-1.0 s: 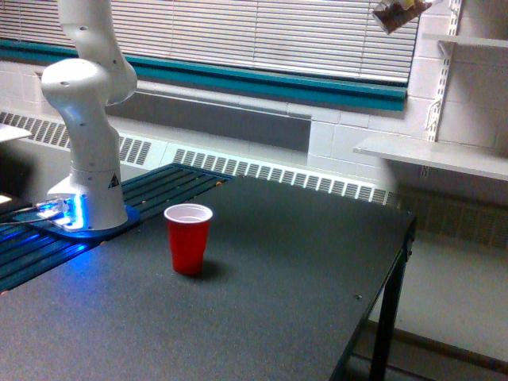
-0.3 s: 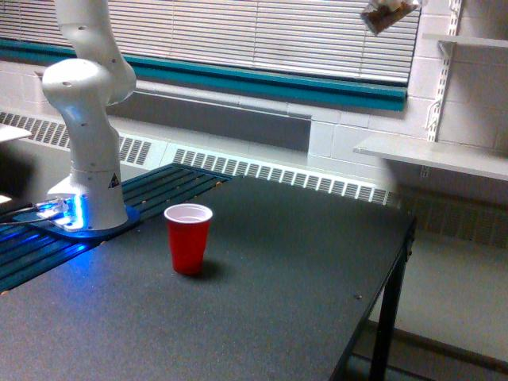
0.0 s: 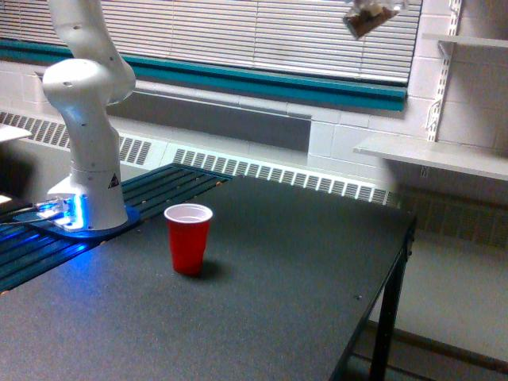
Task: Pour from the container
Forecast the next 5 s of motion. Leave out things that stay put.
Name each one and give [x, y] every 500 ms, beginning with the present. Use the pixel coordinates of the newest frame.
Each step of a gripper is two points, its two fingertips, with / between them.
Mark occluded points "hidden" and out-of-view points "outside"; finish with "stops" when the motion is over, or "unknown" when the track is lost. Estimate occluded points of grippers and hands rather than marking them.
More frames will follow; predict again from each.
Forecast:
clear plastic jar: [374, 13] [338, 17] [302, 36] [260, 72] [230, 95] [215, 103] [206, 109] [203, 123] [196, 128] [185, 128] [180, 132]
brown food pieces: [368, 21] [332, 27] [294, 50] [251, 86] [222, 109] [206, 115] [197, 120] [194, 133] [188, 136] [179, 135] [175, 140]
gripper: [373, 18]/[372, 18] [339, 23]/[339, 24] [301, 48]/[301, 48] [259, 83]/[260, 83] [228, 110]/[229, 110] [213, 115]/[215, 115] [204, 119]/[207, 118] [201, 133]/[203, 133] [193, 138]/[196, 137] [182, 136]/[184, 136] [177, 140]/[180, 139]

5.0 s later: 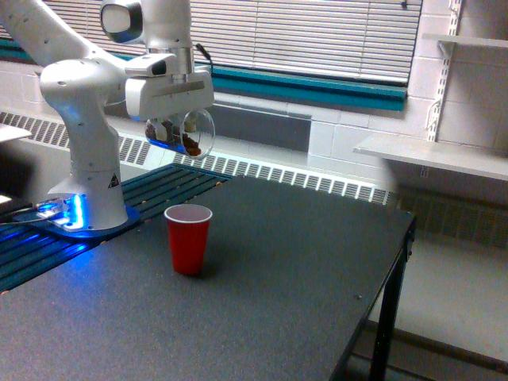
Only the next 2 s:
clear plastic jar: [180, 132] [176, 138] [176, 147] [179, 155] [180, 159]
brown food pieces: [175, 140] [173, 146] [177, 157] [185, 171] [190, 181]
gripper: [177, 140]/[180, 139] [173, 146]/[176, 145] [173, 154]/[176, 153] [175, 161]/[178, 160] [176, 164]/[179, 163]

